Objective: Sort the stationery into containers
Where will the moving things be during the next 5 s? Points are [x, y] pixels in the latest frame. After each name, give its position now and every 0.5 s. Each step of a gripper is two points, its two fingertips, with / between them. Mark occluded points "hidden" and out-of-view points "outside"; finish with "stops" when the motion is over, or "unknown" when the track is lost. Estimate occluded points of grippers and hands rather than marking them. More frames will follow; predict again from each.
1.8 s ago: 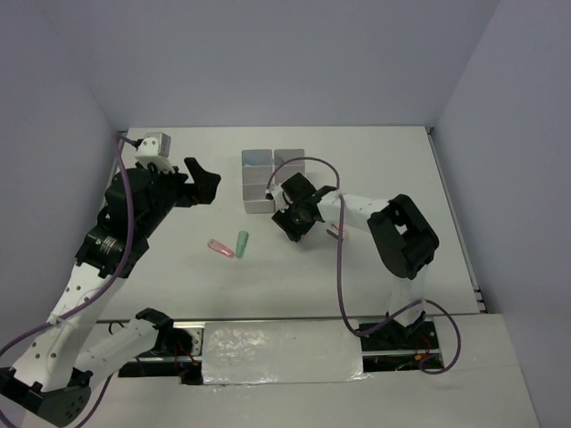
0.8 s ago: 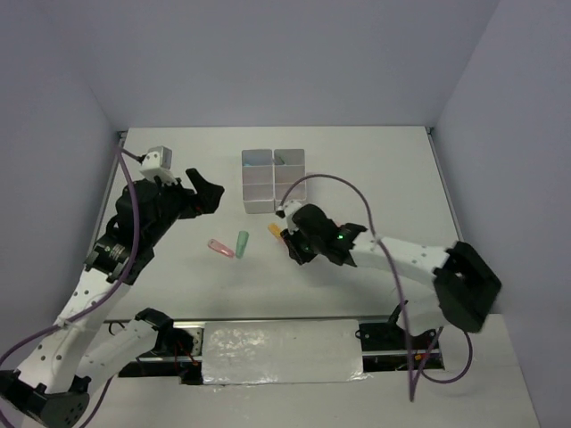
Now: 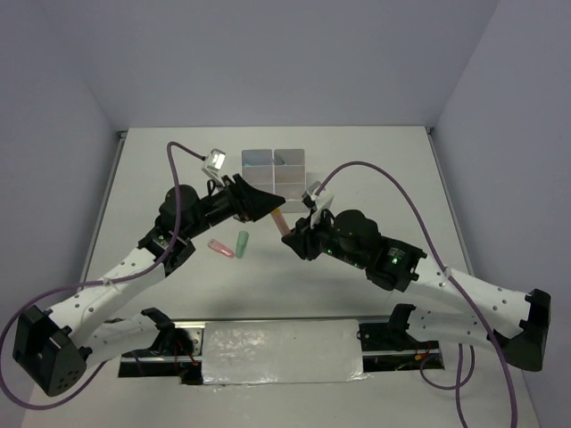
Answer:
orange highlighter: [282, 224] [277, 217] [259, 163] hidden hidden hidden [253, 161] stops
green translucent correction tape: [242, 244] [242, 244] [242, 244] [242, 244] [242, 244] [242, 244] [242, 244] [242, 244] hidden [249, 251] [272, 251]
robot's left gripper: [271, 196]/[283, 197] [279, 192]/[283, 192] [253, 138]/[261, 138] [245, 126]/[253, 126] [244, 131]/[255, 131] [224, 139]/[254, 134] [155, 186]/[187, 171] [151, 221]/[186, 215] [154, 221]/[188, 216] [154, 221]/[188, 216] [223, 229]/[244, 224]
robot's right gripper: [282, 237]/[289, 231] [277, 233]/[289, 224] [313, 217]/[345, 208] [323, 226]/[356, 217] [320, 227]/[353, 217] [307, 229]/[339, 218] [251, 235]/[277, 232] [230, 235]/[245, 234] [239, 243]/[254, 242] [243, 246]/[251, 245] [270, 253]/[277, 249]

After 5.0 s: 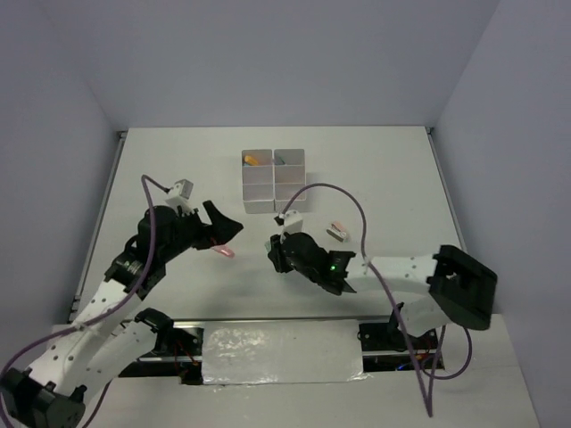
green translucent correction tape: [272, 251] [272, 246] [268, 237] [259, 186] hidden hidden [249, 163] stops
pink translucent correction tape: [221, 248] [221, 248] [221, 248] [221, 248] [221, 248] [221, 248] [221, 248] [221, 248] [221, 248] hidden [251, 261]
robot's left gripper: [220, 229]/[241, 224] [261, 233]/[273, 229] [268, 232]/[272, 231] [248, 170]/[254, 168] [252, 153]/[258, 152] [250, 160]/[264, 158] [228, 166]/[256, 159] [135, 198]/[167, 179] [135, 214]/[170, 200] [139, 213]/[173, 200] [147, 214]/[181, 202]
robot's right gripper: [270, 254]/[277, 250] [269, 244]/[276, 238] [264, 245]/[274, 237] [305, 228]/[329, 217] [320, 240]/[342, 229] [310, 247]/[332, 233] [291, 252]/[318, 234] [213, 240]/[231, 220] [217, 254]/[223, 244] [225, 260]/[231, 252] [230, 254]/[231, 253]

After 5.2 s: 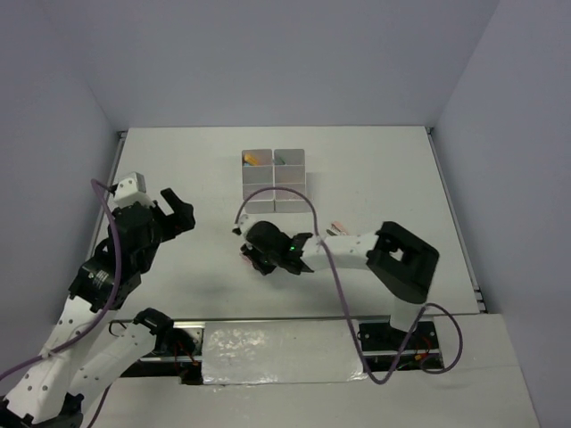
pink translucent correction tape: [251, 261] [256, 238] [255, 219] [254, 199] [254, 180] [257, 167] hidden hidden hidden hidden hidden
robot's left gripper: [160, 216]/[192, 205] [229, 211]/[247, 212] [249, 215]/[260, 217] [257, 213]/[259, 213] [254, 176]/[258, 176] [258, 163]/[261, 163] [244, 169]/[269, 171] [226, 148]/[256, 145] [193, 205]/[223, 202] [194, 211]/[225, 212] [201, 214]/[230, 214]
robot's right gripper: [256, 265]/[260, 260] [260, 249]/[265, 243] [262, 242]/[266, 236] [250, 238]/[271, 218] [306, 222]/[335, 213] [331, 232]/[358, 222] [325, 241]/[351, 224] [308, 226]/[335, 212] [328, 224]/[355, 218] [326, 235]/[351, 227] [333, 234]/[342, 231]

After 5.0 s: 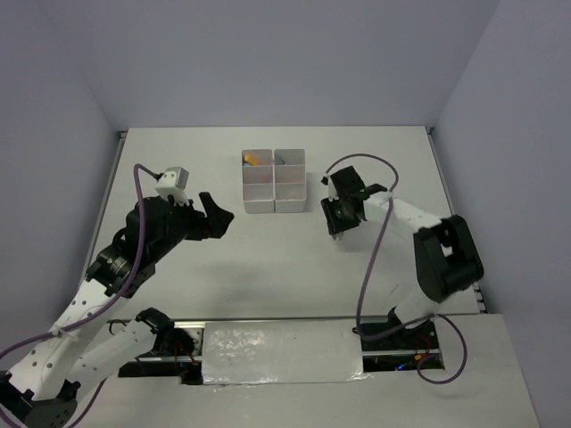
small pink and white stapler: [337, 231] [296, 228] [293, 230] hidden [285, 223] [278, 204] [274, 182] [269, 182] [266, 183] stops
robot's left gripper: [204, 214]/[233, 214] [270, 231]/[286, 226] [270, 219]/[285, 216] [287, 223]/[295, 223] [282, 217]/[291, 220] [265, 183]/[273, 191] [272, 177]/[278, 186] [264, 175]/[270, 184] [263, 178]/[269, 186] stops
robot's right gripper: [331, 233]/[340, 230] [288, 237]/[295, 228] [285, 239]/[293, 231] [280, 234]/[289, 227] [276, 237]/[301, 215] [320, 233]/[346, 214] [327, 236]/[354, 214] [327, 234]/[354, 212] stops

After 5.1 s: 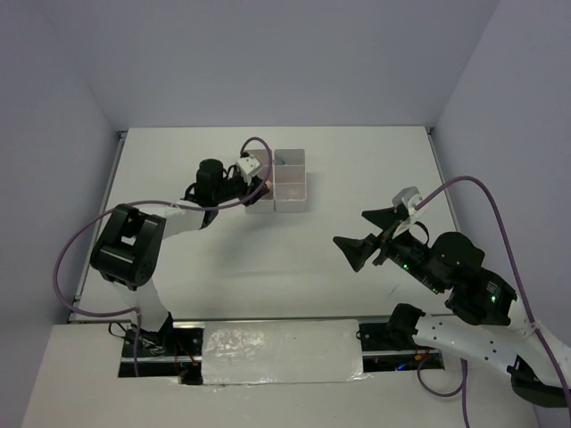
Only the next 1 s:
small pink and white stapler: [265, 187] hidden [259, 199]
robot's left gripper: [263, 182]/[269, 190] [256, 176]/[273, 196] [209, 153]/[239, 158]
robot's right gripper: [331, 235]/[359, 211] [331, 235]/[359, 211] [339, 212]/[373, 202]

